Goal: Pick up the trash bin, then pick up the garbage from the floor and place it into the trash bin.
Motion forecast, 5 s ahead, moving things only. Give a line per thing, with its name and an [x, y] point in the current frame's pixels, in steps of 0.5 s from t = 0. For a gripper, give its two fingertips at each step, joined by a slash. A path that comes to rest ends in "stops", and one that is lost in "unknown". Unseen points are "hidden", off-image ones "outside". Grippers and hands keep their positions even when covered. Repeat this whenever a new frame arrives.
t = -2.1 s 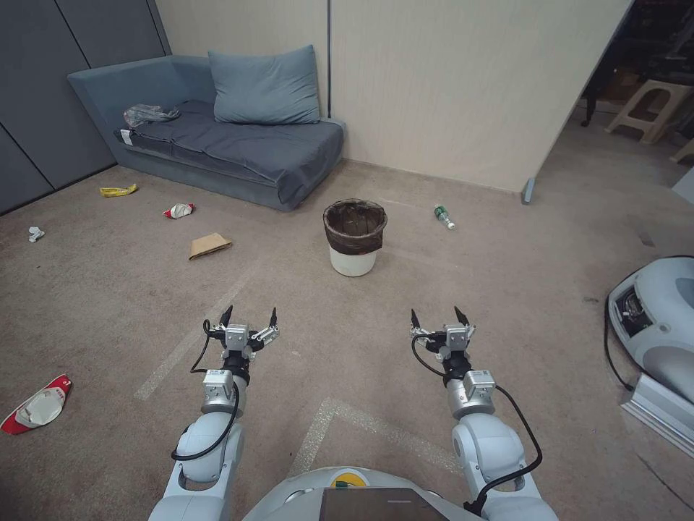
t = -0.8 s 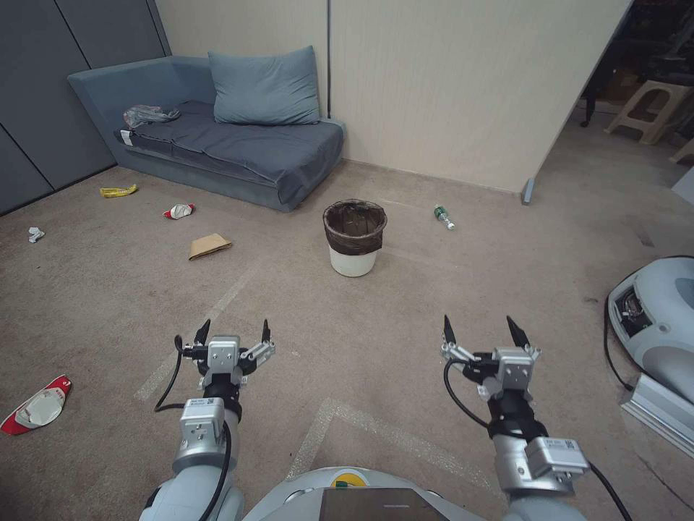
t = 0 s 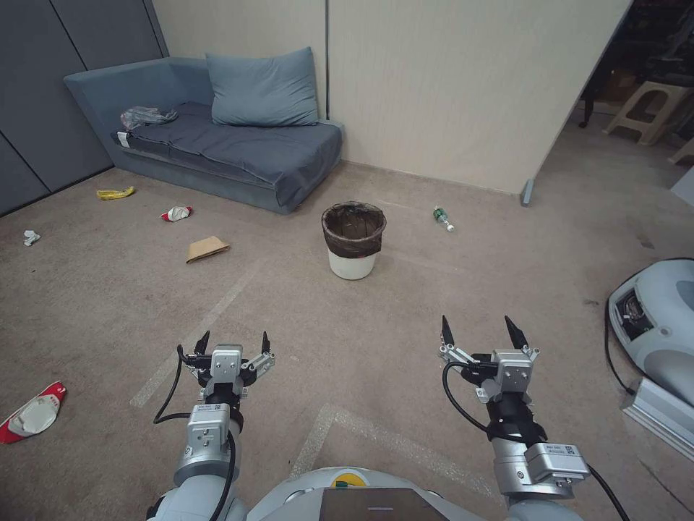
white trash bin with dark liner: [354, 240] [356, 270] [361, 316] [364, 345] stops
plastic bottle with green label: [444, 219] [454, 239] [470, 270] [480, 290] stops
brown paper bag: [207, 249] [193, 277] [172, 318] [159, 345] stops
robot's left gripper: [212, 332]/[267, 332] [213, 332]/[268, 332] [213, 331]/[268, 331] [214, 332]/[268, 332] [223, 329]/[276, 329] [264, 324]/[312, 328] [276, 318]/[320, 321] [297, 323]/[335, 323] [308, 333]/[342, 330] [308, 338]/[341, 334] [323, 343]/[340, 341]
robot's right gripper: [505, 320]/[446, 318] [505, 320]/[446, 318] [505, 319]/[445, 317] [499, 314]/[439, 315] [492, 305]/[433, 310] [498, 305]/[438, 308] [509, 305]/[448, 307] [506, 298]/[445, 301] [507, 295]/[445, 299] [505, 296]/[443, 300] [501, 297]/[440, 302]

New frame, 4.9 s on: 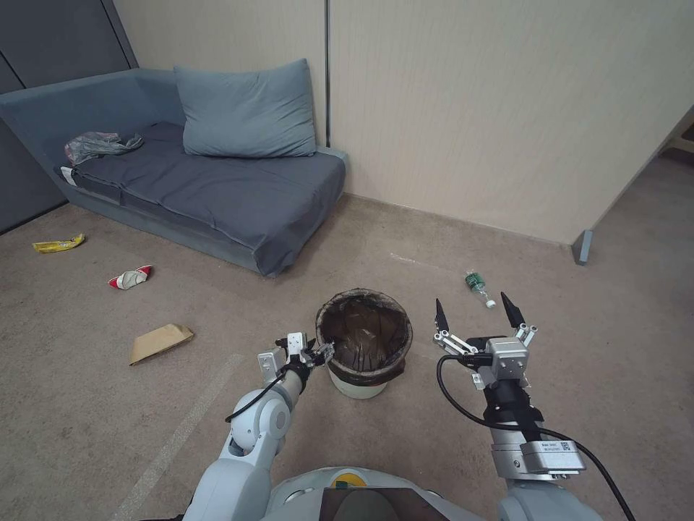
white trash bin with dark liner: [363, 343] [367, 354] [370, 357] [336, 342] [319, 339] [320, 341] [323, 342] [325, 343] stops
plastic bottle with green label: [479, 289] [481, 289] [481, 289] [480, 289] [479, 289] [481, 293] [493, 314] [502, 333] stops
brown paper bag: [161, 343] [162, 342] [163, 342] [161, 343] [161, 343] [157, 350] [141, 381] [127, 410] [124, 417] stops
robot's left gripper: [320, 343]/[340, 340] [332, 348]/[335, 348] [335, 349]/[336, 349] [297, 330]/[297, 330] [263, 322]/[263, 322] [268, 323]/[268, 323] [272, 323]/[272, 323] [272, 324]/[273, 324] stops
robot's right gripper: [501, 297]/[440, 302] [503, 298]/[441, 300] [518, 299]/[453, 297] [511, 300]/[447, 300] [520, 303]/[455, 301] [519, 304]/[455, 302] [518, 304]/[455, 302] [516, 304]/[453, 302] [518, 304]/[454, 303] [533, 293]/[476, 291] [548, 275]/[500, 277]

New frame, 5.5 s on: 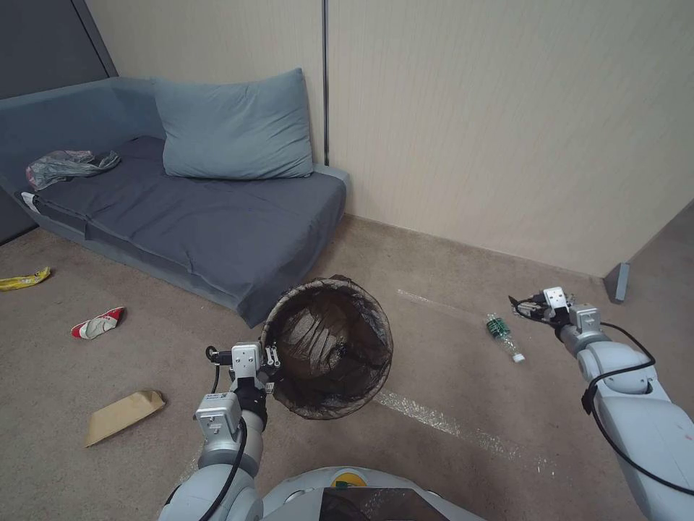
white trash bin with dark liner: [326, 348] [329, 348] [327, 352] [326, 357] [326, 361] [326, 361] [330, 362] [334, 363] stops
robot's left gripper: [274, 329]/[274, 329] [276, 330]/[276, 330] [276, 332]/[276, 332] [274, 337]/[274, 337] [274, 340]/[274, 340] [274, 339]/[274, 339] [275, 339]/[275, 339] [283, 340]/[284, 340] stops
robot's right gripper: [557, 287]/[515, 294] [549, 298]/[511, 307] [546, 320]/[511, 328] [541, 332]/[506, 333] [524, 335]/[491, 333] [512, 329]/[484, 327] [509, 330]/[498, 329] [525, 331]/[525, 331] [527, 326]/[527, 326] [534, 323]/[511, 322] [537, 320]/[502, 319]

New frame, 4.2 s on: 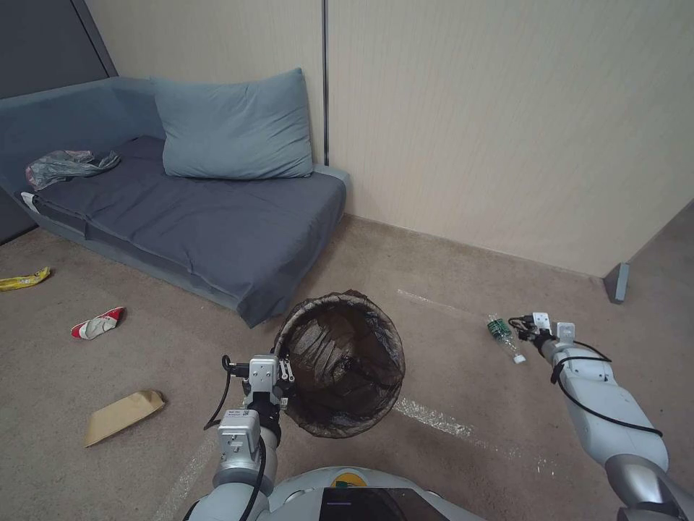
plastic bottle with green label: [504, 338] [504, 338] [504, 338] [502, 338] [500, 338] [498, 338] [486, 319] [440, 282] [378, 279] [344, 315] [343, 333]
robot's left gripper: [287, 341]/[287, 341] [284, 340]/[284, 340] [285, 341]/[286, 341] [286, 343]/[286, 343] [285, 343]/[285, 343] [284, 343]/[285, 343] [284, 342]/[285, 342] [291, 349]/[291, 349] [298, 350]/[298, 350] stops
robot's right gripper: [528, 323]/[521, 322] [537, 322]/[508, 321] [532, 321]/[498, 319] [513, 326]/[481, 324] [509, 333]/[480, 329] [501, 333]/[489, 331] [500, 333]/[491, 331] [462, 254]/[452, 255] [358, 278]/[348, 288] [342, 306]/[332, 316] [344, 311]/[325, 329]

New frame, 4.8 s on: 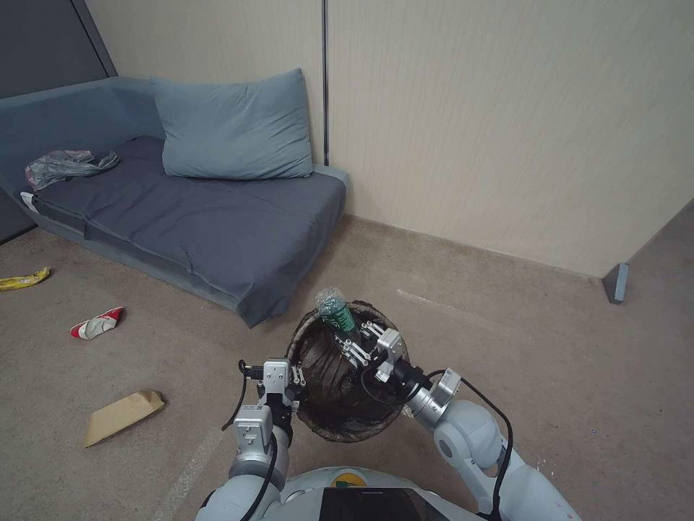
white trash bin with dark liner: [349, 371] [348, 370] [347, 369] [345, 366] [340, 360] [335, 355] [336, 355] [334, 355] [333, 353] stops
plastic bottle with green label: [343, 322] [344, 348] [344, 373] [343, 387] [339, 382] [335, 377] [337, 378] [336, 377] [334, 376] stops
brown paper bag: [124, 417] [124, 417] [124, 417] [124, 416] [125, 416] [126, 415] [147, 395] [193, 361] [245, 335] hidden hidden
robot's left gripper: [301, 348]/[301, 348] [301, 347]/[301, 347] [300, 346]/[300, 346] [292, 341]/[293, 341] [284, 335]/[284, 335] [285, 334]/[286, 334] [285, 335]/[286, 335] [285, 335]/[285, 335] [283, 333]/[283, 333] stops
robot's right gripper: [340, 311]/[330, 321] [346, 320]/[318, 348] [353, 311]/[320, 345] [441, 276]/[392, 293] [503, 324]/[448, 319] [503, 326]/[448, 321] [502, 317]/[447, 313] [503, 311]/[447, 309] [501, 310]/[445, 309] [501, 308]/[445, 307] [496, 307]/[441, 306]

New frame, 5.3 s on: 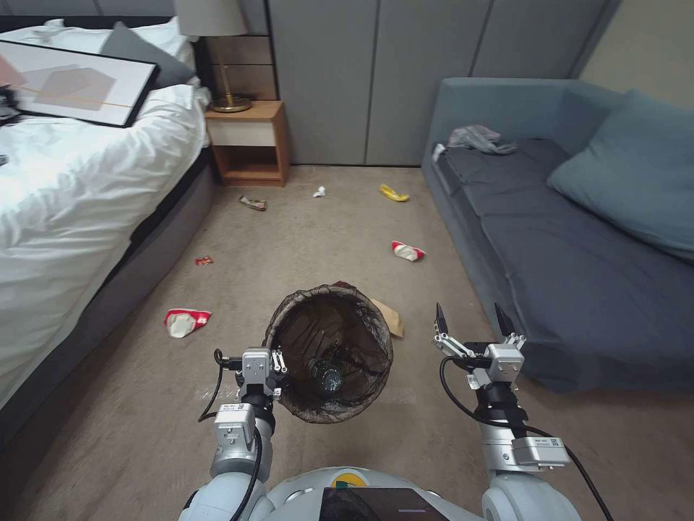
brown paper bag: [380, 316] [421, 329] [422, 330] [424, 337] [425, 348] [426, 358] stops
robot's right gripper: [495, 306]/[440, 306] [496, 305]/[440, 304] [495, 304]/[440, 304] [495, 303]/[440, 304] [493, 300]/[437, 302] [480, 286]/[430, 293] [448, 298]/[415, 311] [454, 317]/[427, 331] [433, 333]/[408, 348] [430, 346]/[408, 358] [428, 355]/[421, 359]

